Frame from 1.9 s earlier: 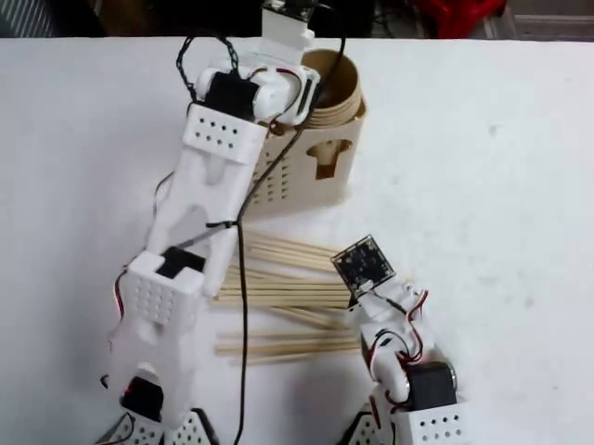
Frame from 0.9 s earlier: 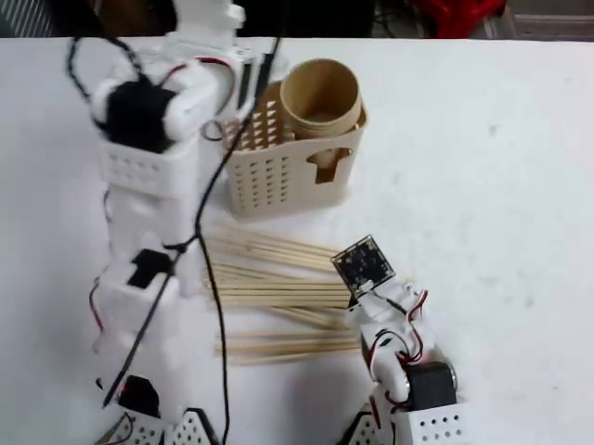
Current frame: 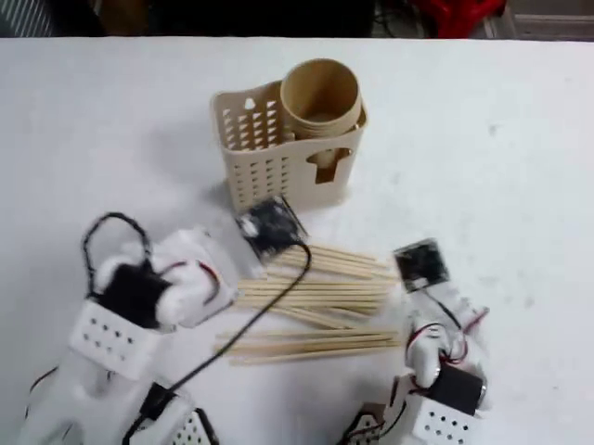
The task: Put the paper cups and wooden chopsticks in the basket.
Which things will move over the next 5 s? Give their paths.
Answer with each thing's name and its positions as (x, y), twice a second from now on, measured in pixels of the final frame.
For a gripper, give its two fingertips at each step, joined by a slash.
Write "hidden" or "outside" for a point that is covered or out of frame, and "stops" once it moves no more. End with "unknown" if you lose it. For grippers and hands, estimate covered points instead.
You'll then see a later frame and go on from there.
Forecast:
wooden chopstick: (299, 286) (299, 286) (298, 281) (290, 273) (284, 243) (285, 175) (267, 104) (252, 75) hidden (252, 130) (252, 130)
wooden chopstick: (302, 292) (302, 292) (300, 286) (300, 274) (301, 267) stops
wooden chopstick: (299, 299) (299, 299) (297, 293) (293, 286) stops
left gripper: (228, 260)/(241, 280) (271, 267)/(282, 288) (298, 273)/(304, 289) (293, 270)/(297, 278) (283, 243)/(288, 250) (271, 191)/(278, 197) (261, 95)/(271, 99) (252, 52)/(262, 54) (223, 61)/(245, 63) (146, 140)/(169, 144) (128, 167)/(151, 166)
right gripper: (414, 302)/(427, 299) (435, 307)/(448, 305) (445, 309)/(458, 307) (443, 308)/(456, 306) (444, 308)/(457, 307) (444, 308)/(457, 307) (444, 308)/(457, 307) (444, 308)/(457, 307) (444, 308)/(457, 307) (423, 299)/(439, 295) (360, 276)/(373, 263)

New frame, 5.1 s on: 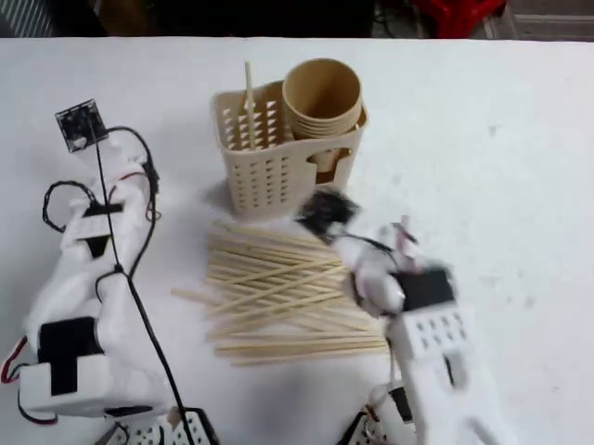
wooden chopstick: (301, 267) (301, 267) (301, 266) (301, 265) (301, 263) (302, 259) (303, 257) (290, 215) (258, 113) (232, 67) (241, 107)
wooden chopstick: (293, 252) (293, 252) (293, 252) (293, 252) (293, 252) (293, 261) stops
wooden chopstick: (291, 285) (291, 285) (292, 281) (293, 277) (293, 273) stops
wooden chopstick: (291, 312) (291, 312) (291, 316) (291, 320) (291, 324) stops
right gripper: (345, 271)/(358, 256) (297, 297)/(301, 274) (293, 292)/(299, 271) (292, 284)/(299, 265) (290, 276)/(299, 258) (287, 272)/(291, 255) (286, 266)/(288, 254) (274, 217)/(278, 209) (245, 104)/(254, 100) (208, 35)/(218, 31) (240, 56)/(267, 50)

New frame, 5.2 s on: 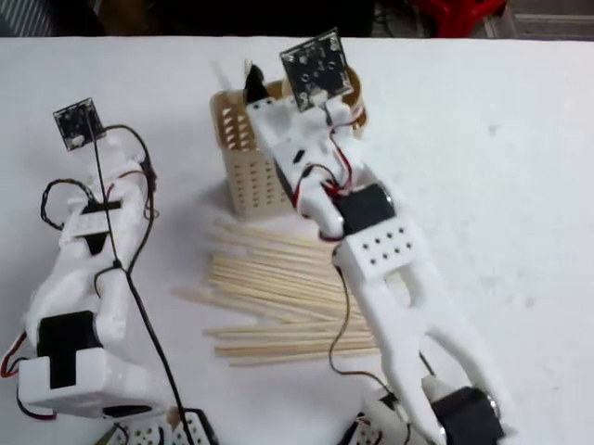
stack of brown paper cups: (322, 112) (348, 187) (326, 136) (318, 118) stops
beige plastic basket: (288, 150) (301, 198) (289, 166) (285, 154) stops
wooden chopstick: (252, 130) (262, 212) (258, 171) (250, 146) (243, 133) stops
wooden chopstick: (244, 123) (265, 223) (256, 173) (247, 150) (239, 143) stops
right gripper: (253, 65)/(286, 57) (287, 198)/(311, 179) (270, 161)/(290, 144) (259, 162)/(277, 143) (254, 184)/(267, 161) (266, 252)/(272, 230) (272, 274)/(275, 257) (273, 268)/(276, 258) stops

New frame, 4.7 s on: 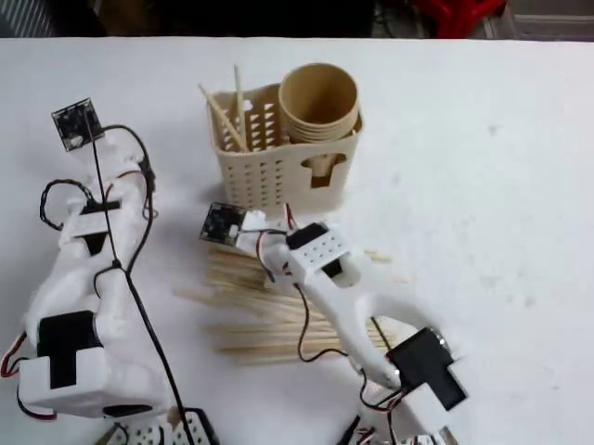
wooden chopstick: (293, 263) (290, 260) (265, 188) (241, 117) (218, 62) (221, 69) (228, 90) (240, 133) (241, 139) stops
wooden chopstick: (293, 268) (290, 264) (267, 191) (244, 118) (221, 62) (224, 69) (234, 87) (255, 125) (258, 130) stops
wooden chopstick: (305, 347) (305, 347) (305, 347) (305, 347) (305, 347) (305, 347) (305, 347) (305, 347) (305, 347) (304, 341) (303, 335)
wooden chopstick: (317, 355) (317, 355) (317, 355) (317, 355) (317, 355) (317, 355) (317, 355) (317, 355) (317, 355) (315, 349) (313, 342)
right gripper: (273, 269)/(277, 257) (273, 261)/(276, 254) (249, 186)/(254, 179) (224, 110)/(233, 104) (198, 42)/(208, 37) (202, 40)/(212, 36) (215, 56)/(230, 50) (241, 100)/(268, 86) (271, 250)/(282, 228) (276, 279)/(285, 257) (280, 309)/(287, 285)

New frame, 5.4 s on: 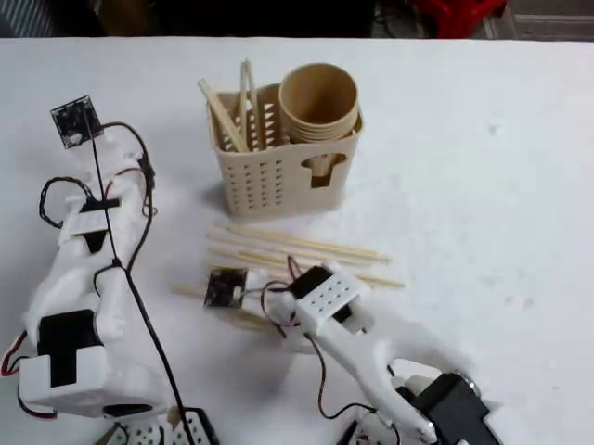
wooden chopstick: (291, 278) (291, 278) (291, 274) (291, 273) (291, 266) (281, 233) (269, 186) (261, 142) (252, 97) (266, 115) (274, 128)
wooden chopstick: (303, 330) (301, 325) (299, 346) (299, 351) stops
wooden chopstick: (312, 337) (305, 330) (300, 351) (299, 356) stops
right gripper: (284, 332)/(290, 308) (283, 303)/(288, 288) (273, 283)/(277, 264) (271, 278)/(273, 264) (274, 268)/(277, 259) (270, 233)/(275, 226) (252, 180)/(261, 173) (228, 125)/(240, 117) (205, 70)/(219, 61) (246, 194)/(258, 177) (271, 291)/(280, 271)

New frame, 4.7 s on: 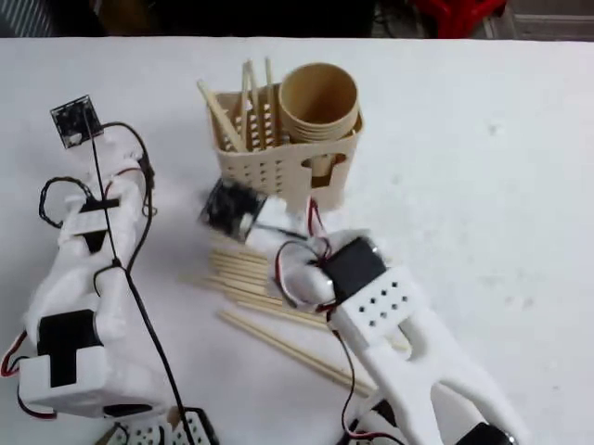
wooden chopstick: (306, 313) (306, 313) (306, 313) (304, 312) (301, 305) (288, 250) (248, 109) (237, 65) (239, 83) (243, 130) (245, 148)
right gripper: (269, 261)/(279, 241) (273, 311)/(281, 290) (275, 315)/(280, 297) (277, 311)/(281, 299) (280, 303)/(283, 294) (277, 251)/(283, 243) (239, 112)/(249, 106) (200, 19)/(212, 13) (213, 63)/(226, 53) (245, 176)/(258, 158) (262, 300)/(270, 278)

